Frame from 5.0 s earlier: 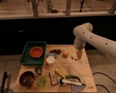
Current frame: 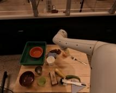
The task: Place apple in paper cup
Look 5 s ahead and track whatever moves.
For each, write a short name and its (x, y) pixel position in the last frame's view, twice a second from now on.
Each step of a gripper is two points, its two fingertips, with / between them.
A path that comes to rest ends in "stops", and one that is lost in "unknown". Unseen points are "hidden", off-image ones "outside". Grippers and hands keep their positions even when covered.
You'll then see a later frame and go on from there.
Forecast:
robot's right gripper: (68, 56)/(62, 48) (68, 56)/(61, 48) (68, 55)/(61, 47) (68, 54)/(60, 47) (68, 54)/(60, 47) (68, 53)/(60, 47) (67, 53)/(59, 47) (67, 54)/(60, 47) (68, 55)/(61, 48) (68, 56)/(61, 49) (67, 56)/(62, 51)

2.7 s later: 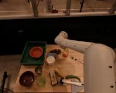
robot's right gripper: (67, 53)/(60, 47) (67, 53)/(59, 47) (68, 54)/(60, 47) (69, 55)/(61, 49) (68, 56)/(61, 49) (67, 55)/(63, 52) (66, 53)/(65, 53) (65, 52)/(64, 51) (64, 51)/(63, 50) (67, 53)/(62, 48) (69, 54)/(62, 47)

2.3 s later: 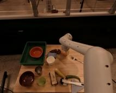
robot's right gripper: (67, 56)/(62, 51) (66, 54)/(65, 53) (65, 52)/(65, 51) (64, 51)/(64, 51) (66, 53)/(62, 49) (69, 54)/(61, 47) (69, 54)/(61, 47) (70, 54)/(62, 47) (70, 55)/(62, 48) (70, 54)/(63, 49) (67, 53)/(65, 51)

